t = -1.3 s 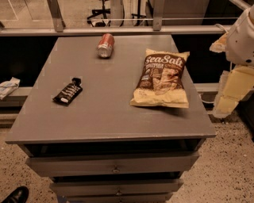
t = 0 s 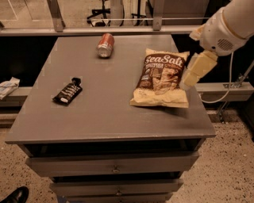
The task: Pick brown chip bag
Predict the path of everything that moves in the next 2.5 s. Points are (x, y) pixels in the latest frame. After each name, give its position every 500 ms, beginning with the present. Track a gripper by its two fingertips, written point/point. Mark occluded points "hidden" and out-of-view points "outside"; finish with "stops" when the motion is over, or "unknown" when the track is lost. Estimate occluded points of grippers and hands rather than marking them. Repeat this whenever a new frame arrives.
brown chip bag: (161, 79) (161, 79) (161, 78) (159, 77) (157, 75) (156, 73)
robot gripper: (184, 88)/(184, 79) (175, 88)/(176, 77) (166, 87)/(169, 75) (159, 86)/(162, 76) (157, 81)/(160, 75) (156, 76)/(158, 73)

